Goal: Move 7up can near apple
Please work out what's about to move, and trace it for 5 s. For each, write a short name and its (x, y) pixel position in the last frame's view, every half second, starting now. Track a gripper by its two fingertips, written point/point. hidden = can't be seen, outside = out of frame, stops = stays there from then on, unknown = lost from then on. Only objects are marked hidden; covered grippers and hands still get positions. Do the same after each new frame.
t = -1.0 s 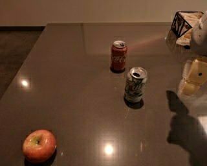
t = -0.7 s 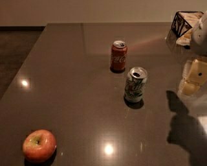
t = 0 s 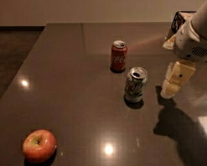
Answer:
green and white 7up can: (136, 85) (136, 85) (136, 85) (135, 85) (132, 86) (125, 89) (110, 100) (97, 110) (88, 119) (83, 123) (79, 125)
robot gripper: (165, 96)/(164, 46) (152, 97)/(152, 50) (141, 100)/(140, 55) (133, 96)/(131, 66) (127, 92)/(126, 71) (119, 95)/(118, 74) (105, 108)/(101, 83) (93, 120)/(87, 92) (84, 131)/(77, 101) (79, 136)/(71, 105) (75, 139)/(67, 108)

